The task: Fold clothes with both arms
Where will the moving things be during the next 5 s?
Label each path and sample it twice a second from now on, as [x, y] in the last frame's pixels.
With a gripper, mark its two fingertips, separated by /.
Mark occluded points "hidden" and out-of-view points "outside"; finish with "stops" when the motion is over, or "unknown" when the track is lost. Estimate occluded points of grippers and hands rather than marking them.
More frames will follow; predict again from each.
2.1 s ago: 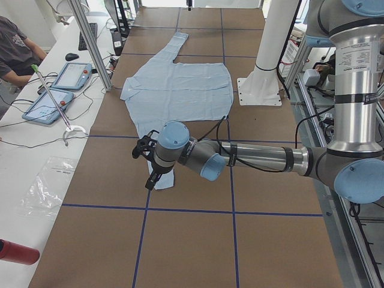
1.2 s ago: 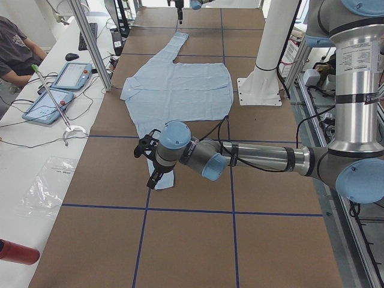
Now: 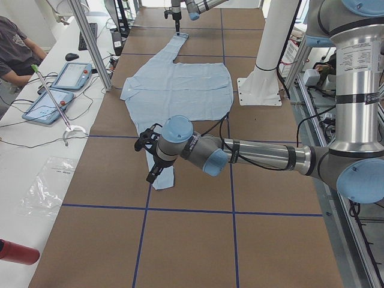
robot's left gripper: [152, 180]/[164, 162] [151, 175]/[164, 158] [151, 173]/[163, 156] [150, 171]/[163, 154] [151, 170]/[163, 154] [151, 170]/[164, 154] [151, 170]/[164, 154] [155, 171]/[164, 153] [160, 173]/[166, 156] [159, 180]/[162, 164] [158, 188]/[160, 173]
robot's right gripper: [179, 36]/[179, 32] [179, 36]/[179, 33] [178, 34]/[178, 33] [170, 36]/[170, 36] [165, 62]/[165, 62] [158, 81]/[158, 81] [157, 88]/[158, 88] [156, 92]/[159, 90] [160, 85]/[166, 81] [166, 79]/[172, 75] [167, 79]/[172, 75]

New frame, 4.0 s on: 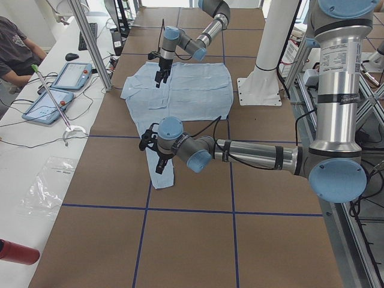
light blue shirt: [173, 99] [173, 99] [173, 99] [173, 99] [173, 99] [173, 99] [174, 97] [175, 94] [177, 93] stops
robot's left gripper: [160, 172]/[167, 155] [159, 179]/[162, 163] [158, 188]/[161, 173] [157, 190]/[159, 176] [158, 190]/[160, 177] [159, 186]/[160, 180] [156, 157]/[156, 157] [166, 107]/[166, 107] [165, 71]/[165, 71] [168, 61]/[168, 61] [174, 58]/[171, 50]
robot's right gripper: [160, 85]/[166, 81] [166, 79]/[172, 75] [167, 79]/[172, 75] [167, 79]/[173, 75] [167, 79]/[173, 76] [168, 79]/[173, 76] [168, 77]/[174, 74] [173, 57]/[177, 54] [177, 46]/[180, 43] stops

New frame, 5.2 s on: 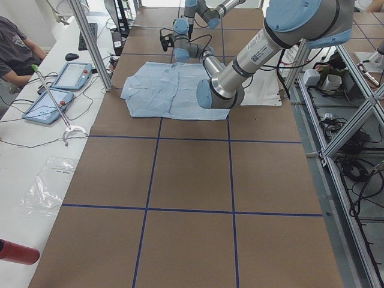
robot's left gripper: [176, 58]/[172, 45] [181, 60]/[177, 47] [182, 58]/[178, 44] [182, 57]/[178, 43] [183, 59]/[179, 45] [190, 70]/[187, 56] [218, 95]/[213, 83] [226, 113]/[221, 102] [227, 118]/[222, 108] [227, 120]/[223, 111] [227, 120]/[223, 114]
robot's right gripper: [183, 51]/[187, 47] [202, 58]/[207, 54] [215, 63]/[220, 59] [218, 65]/[223, 62] [220, 66]/[222, 64] [221, 64]/[221, 64] stops

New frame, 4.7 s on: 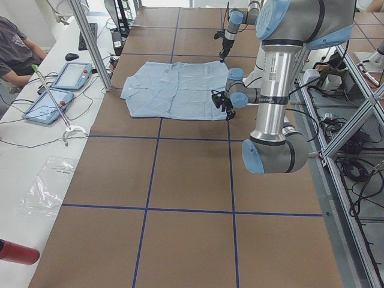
light blue shirt: [178, 91] [178, 91] [178, 90] [180, 89] [180, 87] [174, 88] [168, 89] [164, 90] [162, 89] stops
robot's left gripper: [227, 120]/[223, 112] [226, 119]/[224, 115] [225, 116]/[224, 115] [226, 109]/[226, 109] [228, 96]/[228, 96] [201, 85]/[201, 84] [181, 85]/[181, 85] [167, 96]/[167, 96] [156, 106]/[156, 106] [147, 107]/[146, 107] [140, 108]/[140, 108]
robot's right gripper: [221, 63]/[221, 63] [221, 63]/[221, 63] [221, 62]/[221, 62] [224, 59]/[224, 59] [227, 50]/[227, 50] [213, 42]/[213, 42] [193, 42]/[193, 42] [178, 47]/[178, 47] [167, 52]/[167, 52] [158, 54]/[158, 54] [156, 56]/[156, 56]

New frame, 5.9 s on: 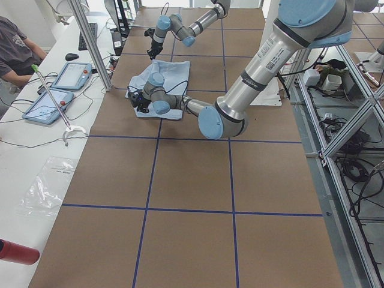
light blue shirt: [160, 90] [160, 90] [160, 90] [160, 90] [162, 89] [165, 88] [169, 86] [192, 81] [198, 79] [202, 79] [204, 79]
robot's left gripper: [138, 111]/[138, 111] [136, 114]/[134, 110] [140, 113]/[138, 109] [141, 111]/[139, 107] [141, 112]/[139, 108] [141, 113]/[140, 108] [142, 110]/[140, 105] [150, 104]/[148, 99] [167, 103]/[164, 97] [190, 106]/[186, 97] [198, 105]/[194, 96]
robot's right gripper: [151, 60]/[154, 59] [157, 60]/[161, 58] [177, 62]/[184, 59] [183, 64]/[189, 62] [185, 64]/[190, 62] [188, 64]/[188, 63] [202, 62]/[202, 62] [236, 61]/[236, 61] [249, 60]/[251, 57] [223, 52]/[230, 48] [201, 52]/[211, 49]

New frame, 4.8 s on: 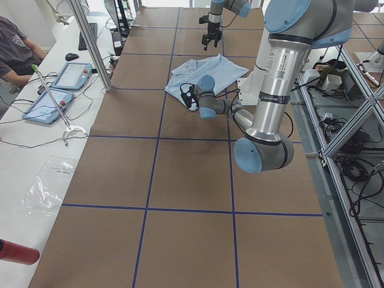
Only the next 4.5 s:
light blue shirt: [204, 79] [204, 79] [204, 79] [203, 79] [194, 84] [183, 91] [181, 93] stops
robot's left gripper: [196, 106]/[192, 97] [200, 106]/[195, 98] [199, 106]/[195, 100] [195, 103]/[195, 103] [172, 104]/[172, 104] [141, 105]/[141, 105] [143, 107]/[140, 98] [144, 110]/[141, 95] [147, 111]/[144, 95] [155, 110]/[152, 95]
robot's right gripper: [206, 51]/[215, 48] [200, 52]/[209, 49] [199, 52]/[209, 49] [200, 53]/[209, 50] [200, 53]/[209, 50] [198, 55]/[207, 52] [196, 63]/[205, 59] [205, 75]/[208, 68] [208, 83]/[207, 75] [210, 86]/[208, 77]

